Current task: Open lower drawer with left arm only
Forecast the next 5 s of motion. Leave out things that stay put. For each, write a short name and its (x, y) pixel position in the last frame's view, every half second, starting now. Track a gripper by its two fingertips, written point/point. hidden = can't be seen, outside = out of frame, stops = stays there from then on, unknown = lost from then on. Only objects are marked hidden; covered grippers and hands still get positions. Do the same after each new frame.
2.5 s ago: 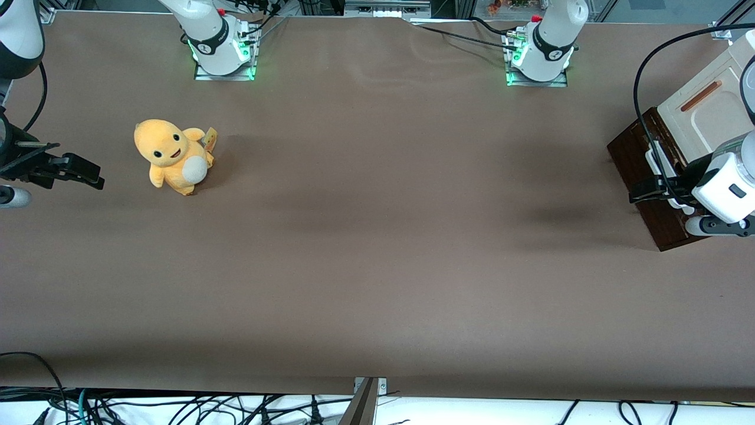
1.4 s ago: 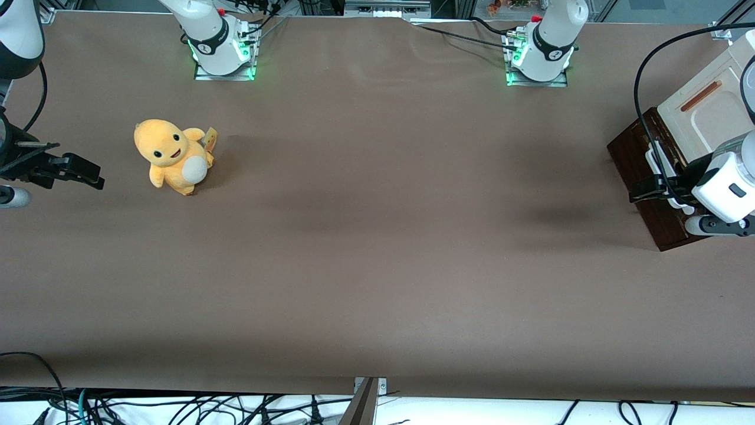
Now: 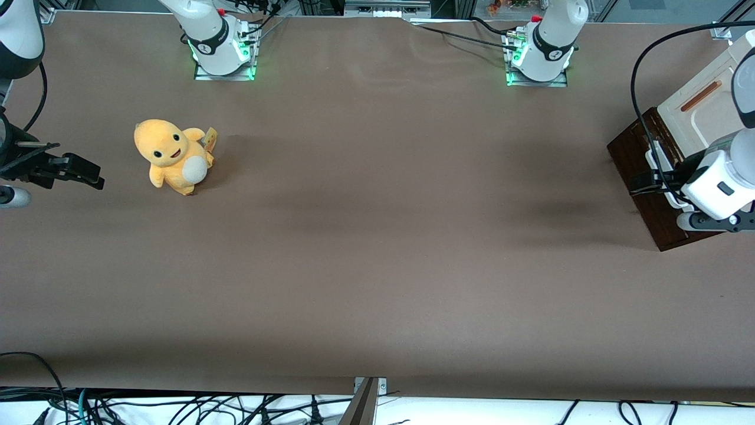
gripper: (632, 190)/(678, 190) (623, 186)/(673, 179) (616, 189)/(664, 175) (614, 192)/(657, 173) (609, 197)/(646, 177) (613, 196)/(644, 175) (623, 194)/(652, 173) (625, 197)/(651, 178) (637, 192)/(662, 174) (637, 189)/(660, 173) (644, 188)/(666, 173)

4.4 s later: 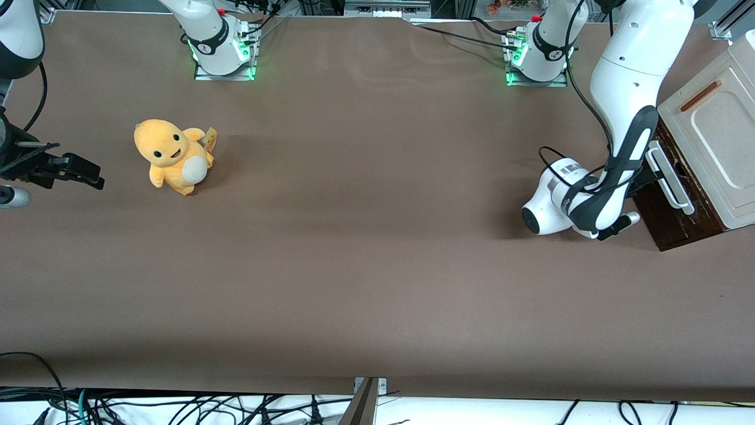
gripper: (636, 190)/(660, 173) (639, 188)/(662, 172) (653, 187)/(675, 172) (658, 185)/(675, 173) (660, 184)/(674, 174) (661, 183)/(673, 175) (663, 182)/(672, 176) stops

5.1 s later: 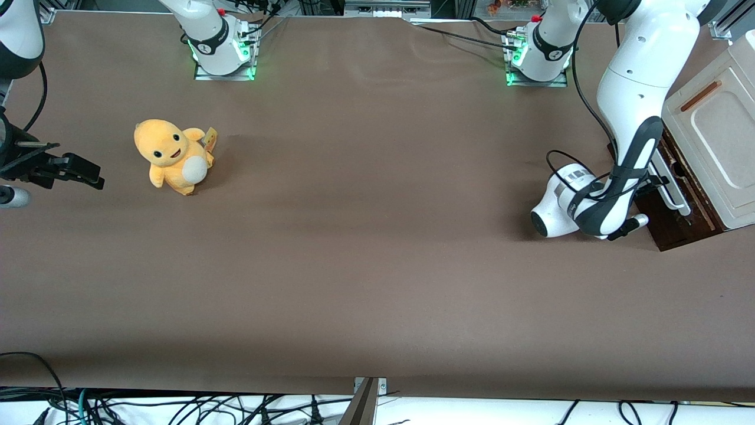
dark wooden drawer with white handle: (674, 179) (668, 179) (668, 179) (665, 180) (663, 181) (661, 181) (658, 180) (654, 180) stops
gripper: (662, 181)/(667, 178) (653, 182)/(658, 179) (652, 182)/(656, 179) (649, 183)/(654, 180) (645, 184)/(650, 181) (642, 184)/(647, 181) (639, 185)/(644, 182) (632, 183)/(637, 180) (632, 183)/(636, 180) (622, 183)/(637, 173) (617, 186)/(639, 171)

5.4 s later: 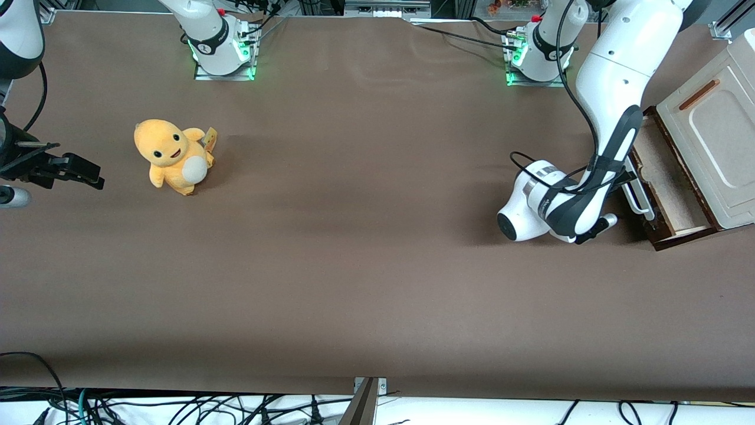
gripper: (610, 191)/(633, 174) (594, 198)/(623, 180) (594, 195)/(633, 180) (586, 197)/(632, 188) (603, 192)/(652, 189) (610, 189)/(657, 190) (615, 192)/(662, 194) (621, 212)/(667, 214) (616, 216)/(660, 219) (621, 209)/(663, 212) (625, 209)/(667, 213)

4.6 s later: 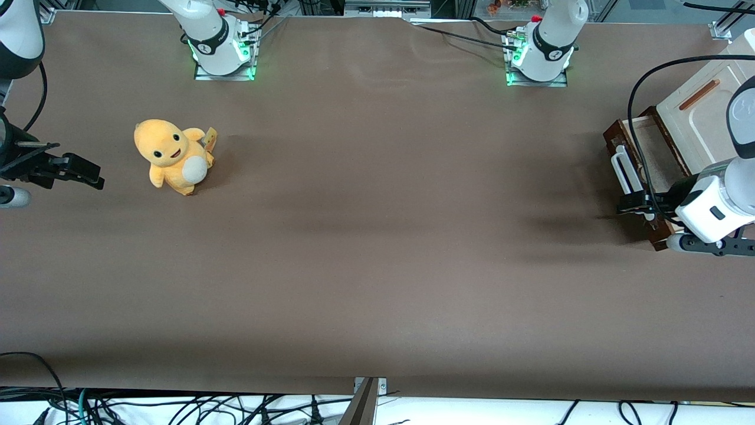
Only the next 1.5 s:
gripper: (620, 209)/(662, 213) (626, 209)/(668, 213) (631, 206)/(674, 210) (635, 206)/(679, 210)

